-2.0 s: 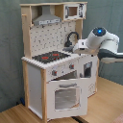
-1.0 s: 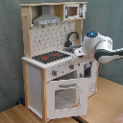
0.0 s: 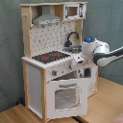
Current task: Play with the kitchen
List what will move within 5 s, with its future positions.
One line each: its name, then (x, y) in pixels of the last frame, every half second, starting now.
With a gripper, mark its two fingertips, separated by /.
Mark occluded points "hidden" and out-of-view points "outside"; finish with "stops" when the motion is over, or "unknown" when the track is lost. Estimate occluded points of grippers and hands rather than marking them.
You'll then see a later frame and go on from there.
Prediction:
white toy oven door with window: (67, 99) (67, 99) (67, 99) (67, 99) (67, 99) (67, 99) (67, 99) (68, 99) (69, 101) (69, 103) (69, 105)
white robot gripper: (73, 71)/(79, 72) (73, 72)/(80, 73) (73, 75)/(81, 74) (72, 78)/(81, 77) (72, 81)/(80, 81) (71, 83)/(80, 83) (71, 86)/(80, 86) (71, 87)/(80, 88) (72, 90)/(82, 90) (74, 92)/(83, 93) (76, 94)/(85, 95)

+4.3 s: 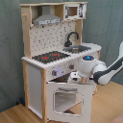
white toy oven door with window: (69, 103) (69, 104) (69, 106) stops
white robot gripper: (74, 91)/(83, 92) (75, 93)/(84, 94) (77, 94)/(86, 96) (79, 96)/(88, 98) (79, 94)/(88, 97) (79, 93)/(88, 96) (79, 91)/(88, 94) (79, 88)/(88, 91) (80, 85)/(88, 88) (81, 81)/(89, 85) (83, 77)/(91, 81)

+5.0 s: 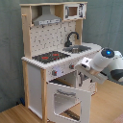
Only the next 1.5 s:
white robot gripper: (83, 77)/(91, 81) (83, 75)/(90, 79) (83, 72)/(89, 78) (83, 71)/(88, 76)

